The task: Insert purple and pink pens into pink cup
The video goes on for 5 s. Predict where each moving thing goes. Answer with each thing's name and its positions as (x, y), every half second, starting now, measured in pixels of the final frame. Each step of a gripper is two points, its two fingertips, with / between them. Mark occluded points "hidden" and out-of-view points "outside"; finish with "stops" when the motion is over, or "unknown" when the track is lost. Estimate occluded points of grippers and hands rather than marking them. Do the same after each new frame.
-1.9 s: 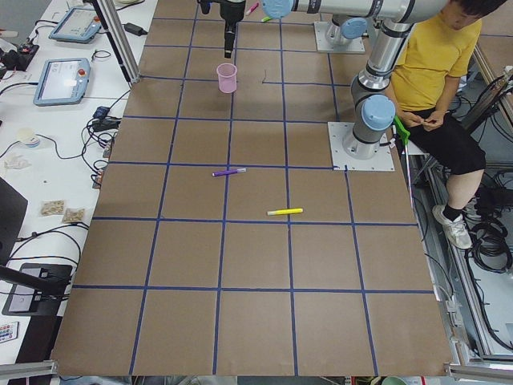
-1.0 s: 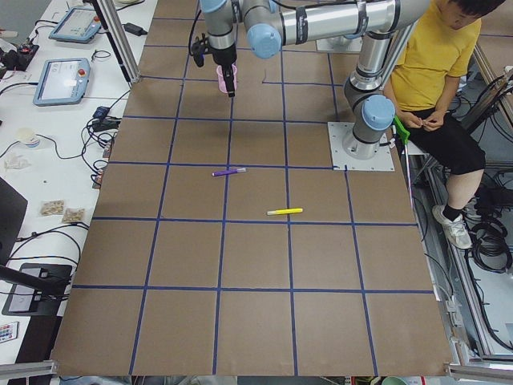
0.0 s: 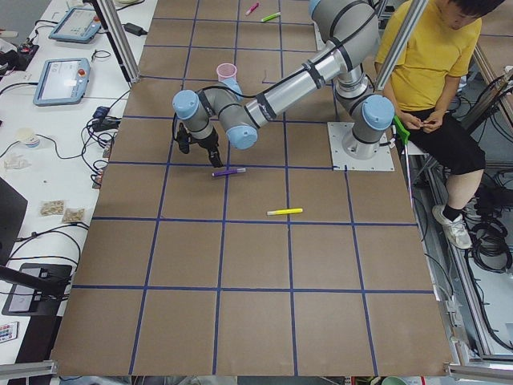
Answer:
purple pen: (229, 172) (229, 172) (229, 172) (229, 172) (229, 172) (227, 168) (225, 165) (224, 160) (224, 151) (224, 142) (224, 134)
robot's left gripper: (221, 165)/(217, 147) (223, 175)/(220, 157) (222, 180)/(220, 164) (222, 178)/(221, 170) (222, 178)/(221, 172) (221, 176)/(221, 173) (217, 171)/(216, 168) (215, 163)/(214, 160) (216, 155)/(215, 152) (215, 146)/(215, 142) (214, 138)/(214, 134)
robot's right gripper: outside outside outside outside (259, 6)/(247, 2) (259, 8)/(248, 5) (258, 8)/(249, 6) (258, 9)/(250, 7) (255, 10)/(253, 9) (255, 7)/(252, 6) outside

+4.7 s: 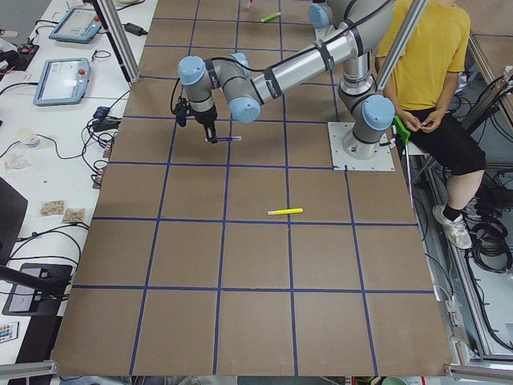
purple pen: (224, 139) (224, 131) (224, 124) (223, 122) (224, 122) (224, 121) (223, 116) (219, 107) (215, 97) (215, 81) (216, 65)
pink pen: (250, 1) hidden hidden (232, 15) (230, 38) (229, 60) (228, 72) stops
robot's left gripper: (215, 143)/(214, 140) (214, 134)/(214, 131) (214, 127)/(214, 123) (214, 124)/(214, 121) (215, 123)/(215, 119) (215, 124)/(215, 120) (215, 123)/(215, 119) (214, 120)/(214, 117) (204, 97)/(205, 94) (200, 67)/(201, 64) (206, 58)/(207, 55)
robot's right gripper: (253, 2)/(251, 1) outside outside (234, 8)/(231, 7) (230, 31)/(227, 30) (231, 51)/(228, 50) (232, 59)/(228, 58) (234, 61)/(225, 58) (227, 37)/(216, 32) (228, 5)/outside outside

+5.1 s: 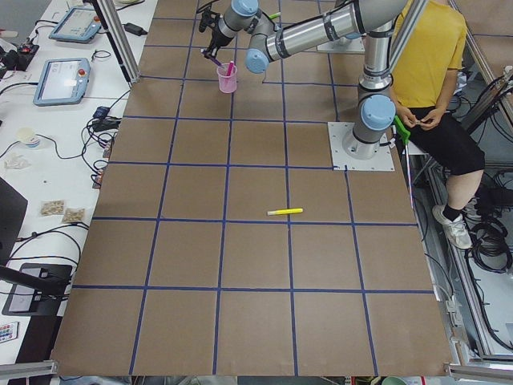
purple pen: (216, 62) (217, 62) (219, 62) (221, 66) (223, 71) (224, 74) stops
robot's left gripper: (209, 57)/(210, 54) (213, 51)/(214, 48) (210, 55)/(211, 52) (211, 61)/(213, 58) (215, 65)/(216, 63) (215, 70)/(219, 60) (208, 72)/(213, 56) (215, 71)/(217, 53) (232, 64)/(233, 47) stops

